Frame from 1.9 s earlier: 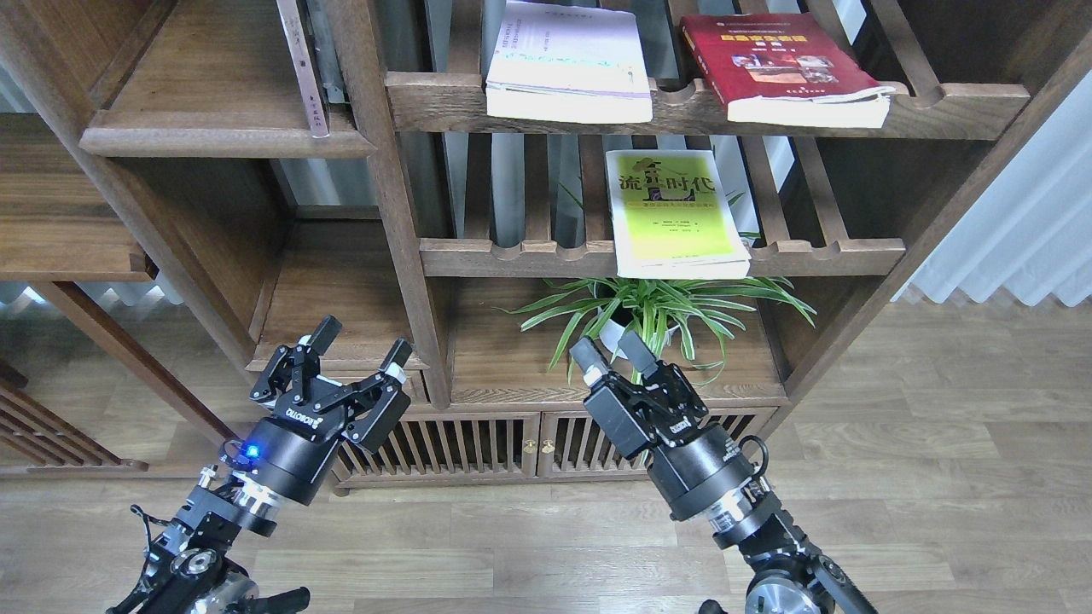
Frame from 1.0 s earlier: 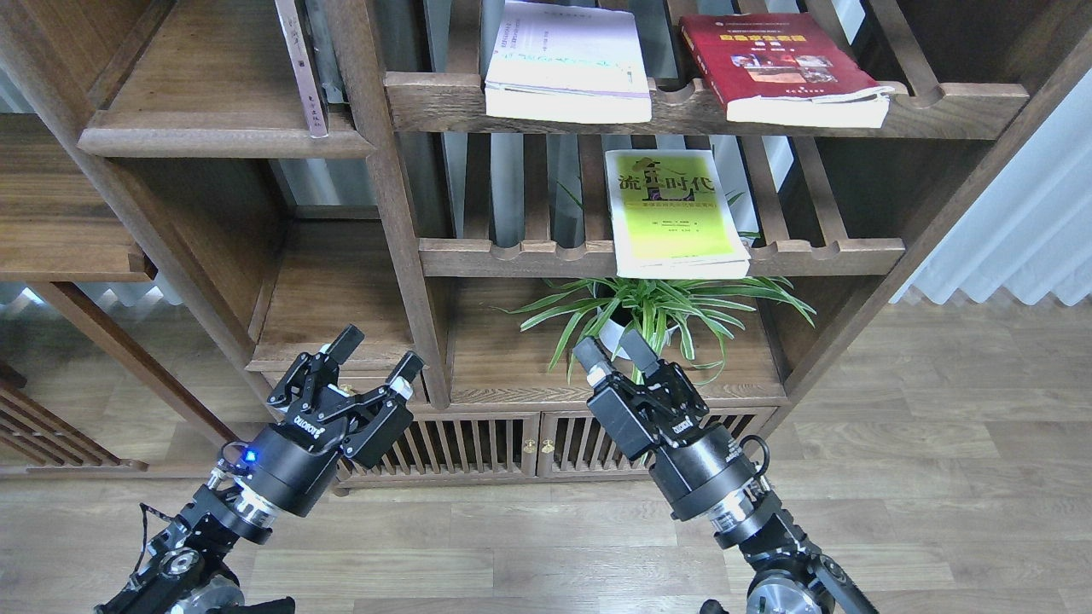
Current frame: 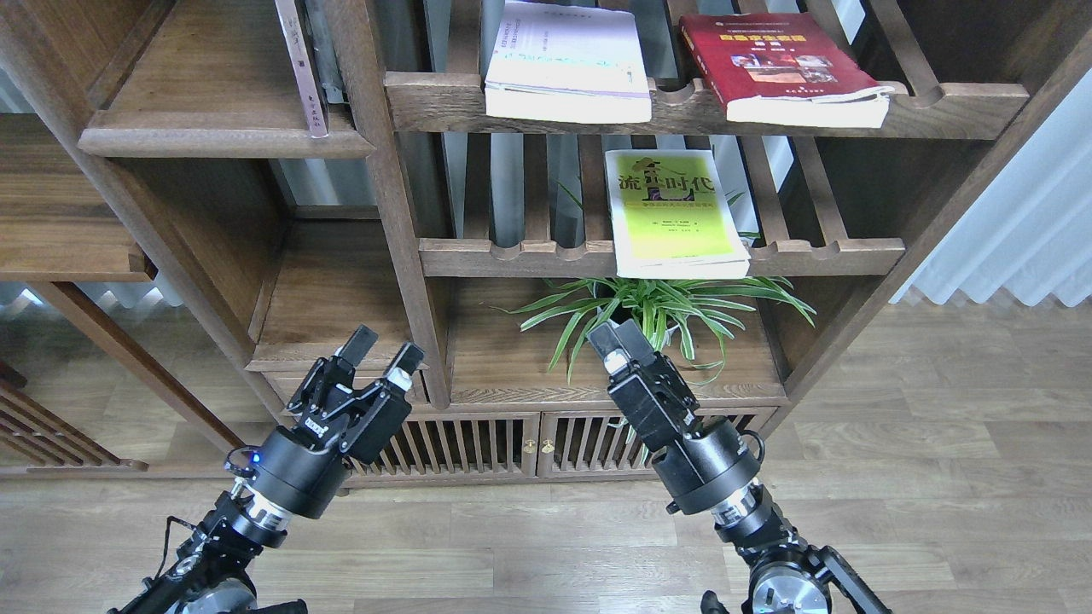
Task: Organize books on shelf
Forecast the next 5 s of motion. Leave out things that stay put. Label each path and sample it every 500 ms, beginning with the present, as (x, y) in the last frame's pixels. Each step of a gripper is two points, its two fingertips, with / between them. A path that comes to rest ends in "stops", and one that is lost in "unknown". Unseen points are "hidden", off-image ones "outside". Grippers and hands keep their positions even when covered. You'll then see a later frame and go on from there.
robot's left gripper: (372, 305)/(432, 356) (324, 287)/(400, 332) (308, 285)/(391, 323) (356, 313)/(417, 368) (332, 313)/(397, 364) (315, 316)/(381, 365) (307, 314)/(375, 362) (306, 314)/(374, 363) (307, 320)/(374, 368) (307, 321)/(375, 369) (309, 331)/(375, 379)
robot's right gripper: (657, 285)/(580, 337) (675, 280)/(593, 326) (678, 277)/(594, 323) (683, 279)/(599, 323) (708, 260)/(618, 300) (748, 145)/(653, 179) (828, 118)/(728, 141) (848, 96)/(747, 115) (847, 87)/(749, 103) (855, 74)/(768, 88) (857, 70)/(782, 84)

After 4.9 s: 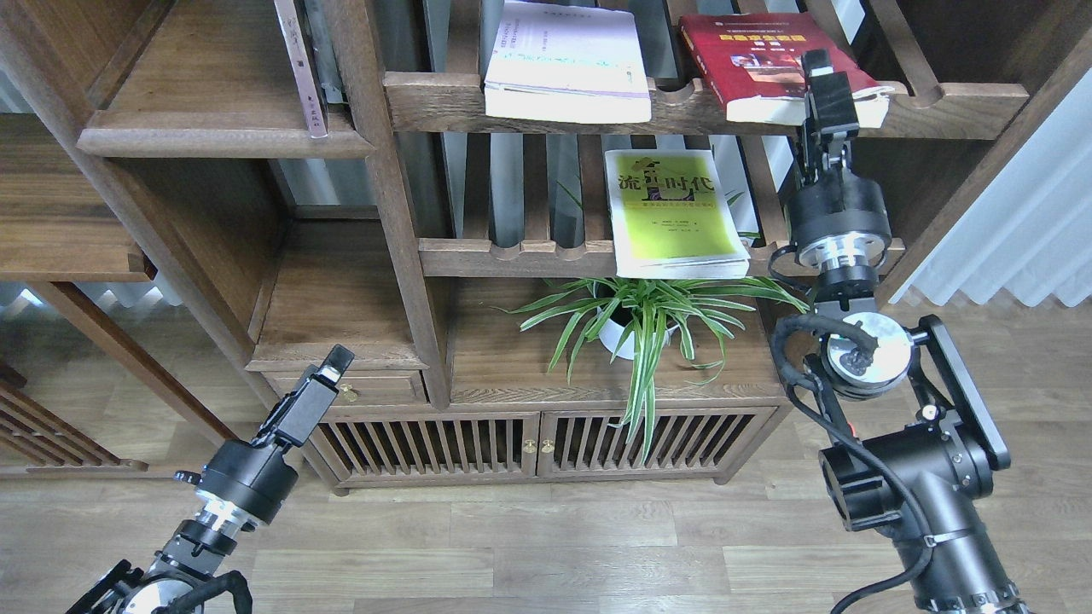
red book: (783, 66) (783, 62) (779, 61) (796, 125) (808, 257) (739, 389) (636, 431) (576, 433) (546, 440) (546, 447) (544, 457)
robot's left gripper: (309, 328)/(375, 376) (308, 332)/(375, 379) (305, 330)/(372, 378) (310, 337)/(377, 384) (337, 344)/(403, 391) (385, 375)/(450, 423) (412, 392)/(481, 432) (475, 404)/(544, 446) (505, 411)/(566, 455) (504, 414)/(547, 447) (505, 421)/(529, 440)
robot's right gripper: (855, 72)/(777, 85) (852, 68)/(802, 77) (831, 57)/(824, 58) (858, 136)/(852, 137) (870, 291)/(863, 291) (795, 417)/(788, 418) (694, 445)/(686, 448) (606, 429)/(598, 433) (602, 436)/(594, 440) (603, 442)/(594, 446) (599, 447)/(590, 452)

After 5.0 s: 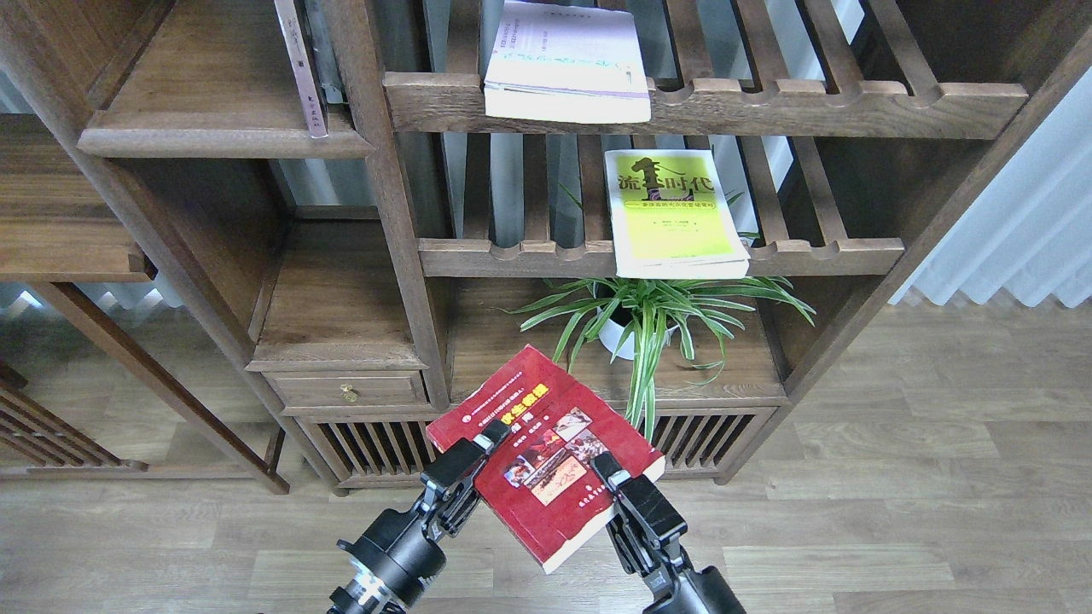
red book: (544, 457) (517, 470) (493, 473) (447, 479) (383, 472) (316, 456) (285, 443) (280, 434) (211, 424) (106, 352) (49, 227)
robot's left gripper: (505, 421)/(529, 440) (512, 456)/(516, 460) (479, 445)/(483, 449) (454, 461)/(457, 465) (333, 433)/(336, 436) (291, 429)/(296, 433) (272, 429)/(275, 432) (265, 423)/(269, 425) (225, 427)/(229, 429) (69, 356)/(74, 359) outside
robot's right gripper: (599, 448)/(590, 452) (601, 452)/(589, 458) (655, 443)/(584, 481) (722, 435)/(654, 464) (730, 418)/(664, 446) (726, 412)/(660, 440) (719, 413)/(654, 439) (713, 414)/(647, 439) (714, 412)/(647, 438) (703, 402)/(637, 427) (694, 399)/(627, 423)

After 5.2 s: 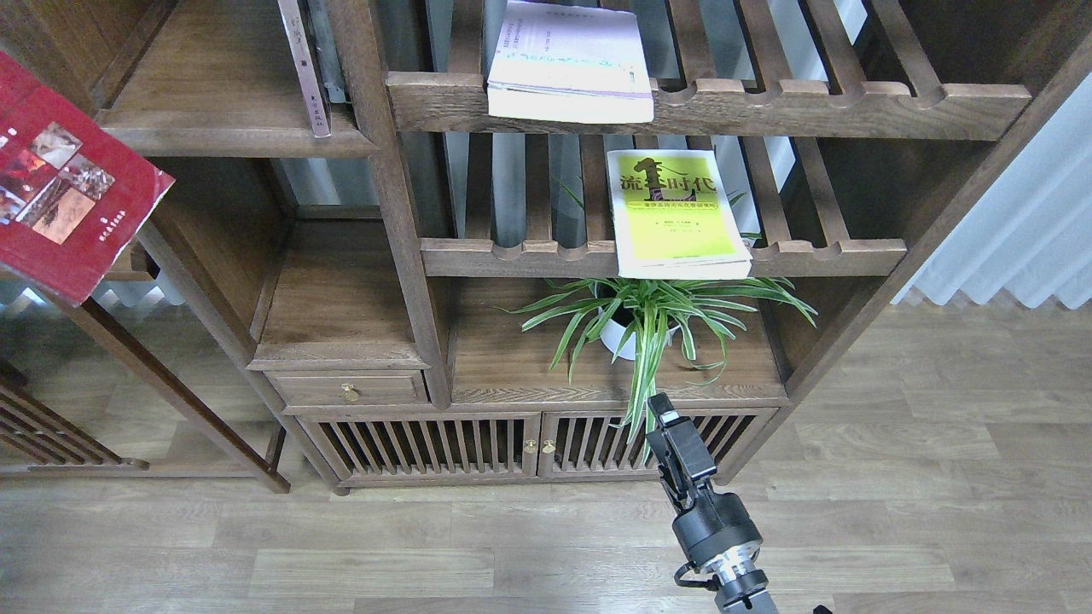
red book: (38, 174) (49, 93) (52, 58) (101, 47) (151, 17) (212, 20) (239, 18) (264, 28) (273, 39) stops

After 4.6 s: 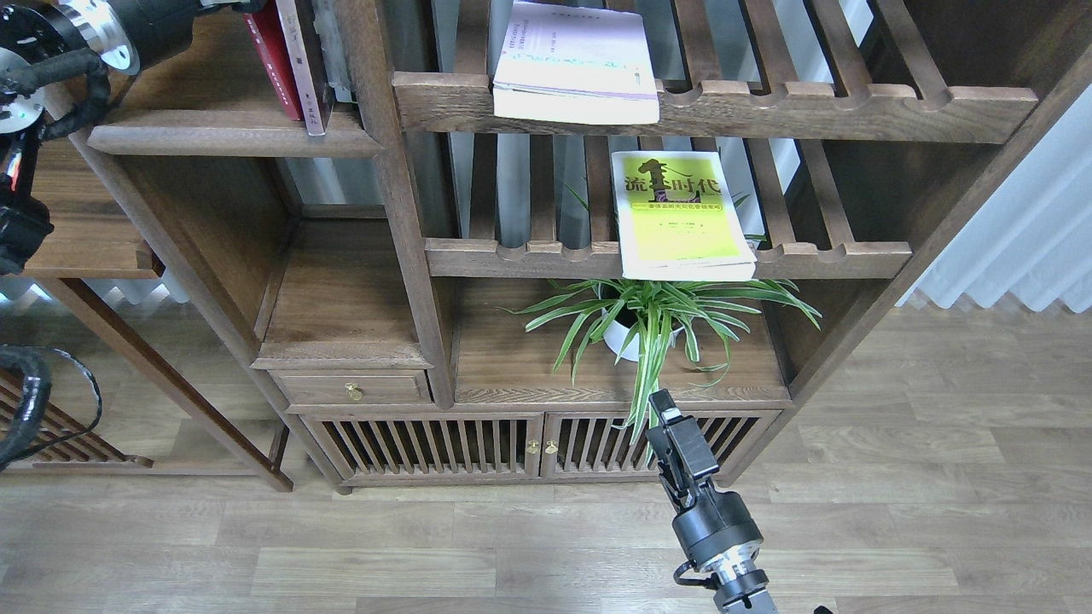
robot's left gripper: outside outside outside outside outside (152, 37)/(201, 107) (256, 145)/(305, 207) (321, 258)/(377, 307) (323, 320)/(381, 357) (321, 335)/(379, 372) (321, 334)/(380, 371)
robot's right gripper: (693, 394)/(625, 418) (693, 394)/(625, 417) (688, 404)/(619, 428) (688, 402)/(619, 426) (687, 401)/(618, 425) (685, 370)/(614, 395) (683, 359)/(612, 384) (682, 340)/(609, 365) (688, 304)/(618, 330) (712, 276)/(643, 296) (713, 275)/(647, 293)

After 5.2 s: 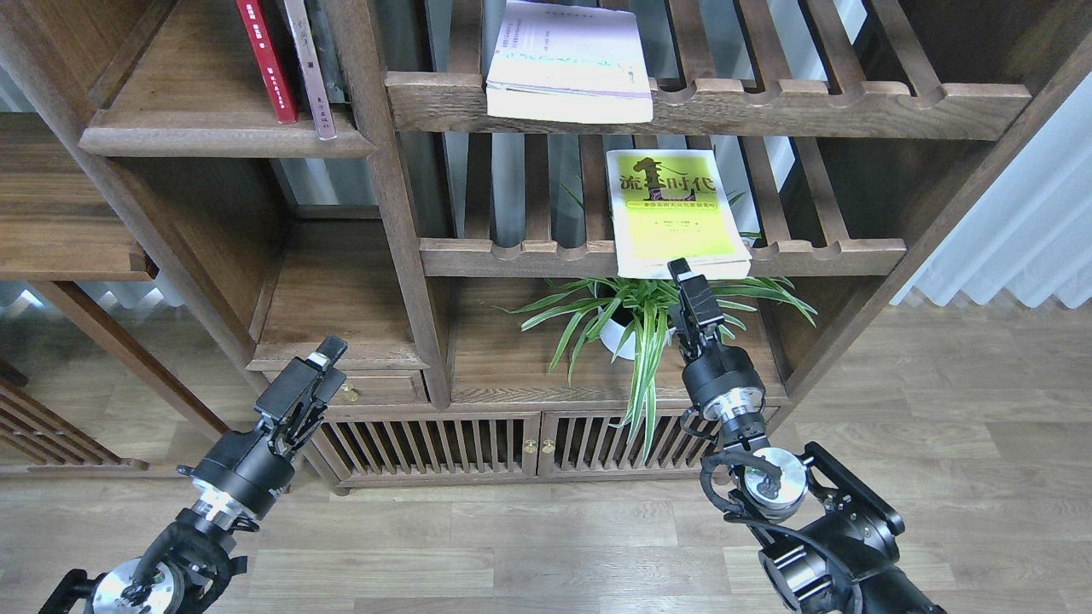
red book: (268, 48) (262, 48) (247, 42) (163, 63) (194, 84) stops
yellow-green book: (676, 211) (676, 211) (676, 211) (676, 211) (675, 211) (671, 210) (660, 210) (628, 215) (635, 280) (585, 365) (529, 423)
robot's left gripper: (322, 334)/(380, 372) (318, 333)/(377, 370) (313, 330)/(373, 367) (310, 331)/(371, 368) (310, 333)/(370, 370) (303, 331)/(365, 368) (302, 331)/(365, 368) (306, 333)/(368, 370) (325, 337)/(387, 375) (356, 353)/(415, 393) (308, 394)/(364, 431)
robot's right gripper: (713, 272)/(647, 291) (709, 262)/(644, 283) (718, 252)/(654, 271) (714, 241)/(656, 259) (707, 239)/(660, 254) (688, 240)/(666, 247) (661, 240)/(657, 241) (633, 252)/(630, 253) (640, 324)/(636, 325) (618, 395)/(614, 396) (547, 461)/(543, 464)

